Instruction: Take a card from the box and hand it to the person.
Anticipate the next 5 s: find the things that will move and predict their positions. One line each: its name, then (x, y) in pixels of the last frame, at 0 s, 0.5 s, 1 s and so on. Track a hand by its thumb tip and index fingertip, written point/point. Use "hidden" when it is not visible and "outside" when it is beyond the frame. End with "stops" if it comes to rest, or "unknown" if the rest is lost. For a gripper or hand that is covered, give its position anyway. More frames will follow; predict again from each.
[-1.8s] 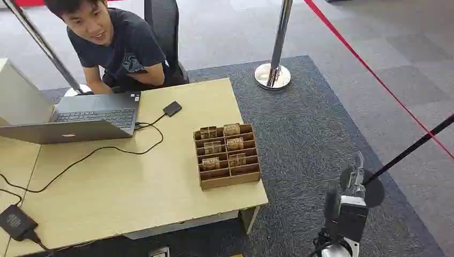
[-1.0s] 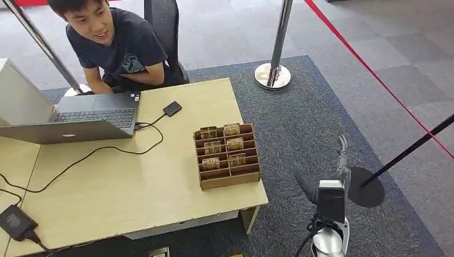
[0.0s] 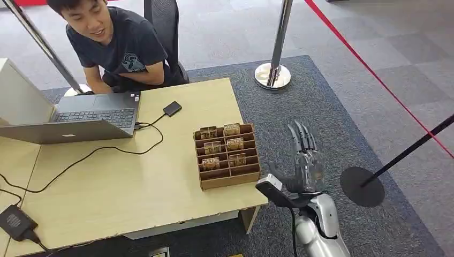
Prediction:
five-fingered robot hand: (267, 174)/(288, 125) (254, 167)/(265, 123) (241, 160)/(243, 122) (235, 159)/(231, 122) (233, 159)/(229, 125) (235, 157)/(233, 136) (237, 156)/(237, 145) (238, 160)/(239, 146) (240, 165)/(239, 145) stops

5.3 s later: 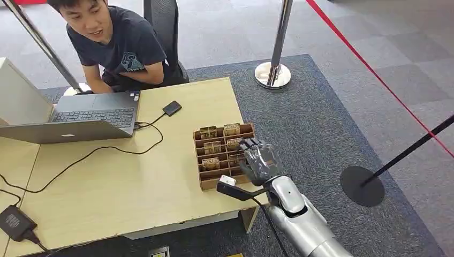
five-fingered robot hand: (240, 163)/(240, 145) (240, 162)/(240, 145) (240, 161)/(240, 145) (240, 159)/(240, 139) (241, 156)/(239, 134) (242, 153)/(239, 128) (240, 158)/(239, 134) (239, 162)/(238, 140) (238, 166)/(237, 145) (237, 165)/(236, 148) (237, 164)/(237, 150)

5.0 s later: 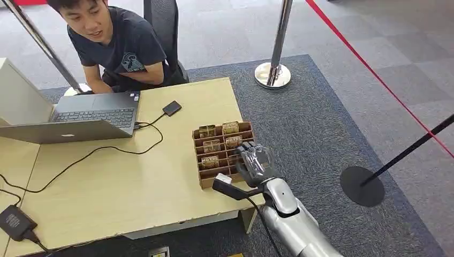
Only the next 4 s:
brown printed hotel card: (237, 159) (238, 159) (239, 162) (239, 162) (240, 163) (241, 156) (239, 143) (230, 124) (221, 111)
five-fingered robot hand: (237, 164)/(237, 150) (236, 161)/(236, 152) (238, 165)/(238, 154) (238, 166)/(238, 155) (238, 166)/(238, 156) (240, 160)/(239, 150) (240, 146)/(241, 136) (231, 127)/(232, 119) (221, 115)/(222, 107)

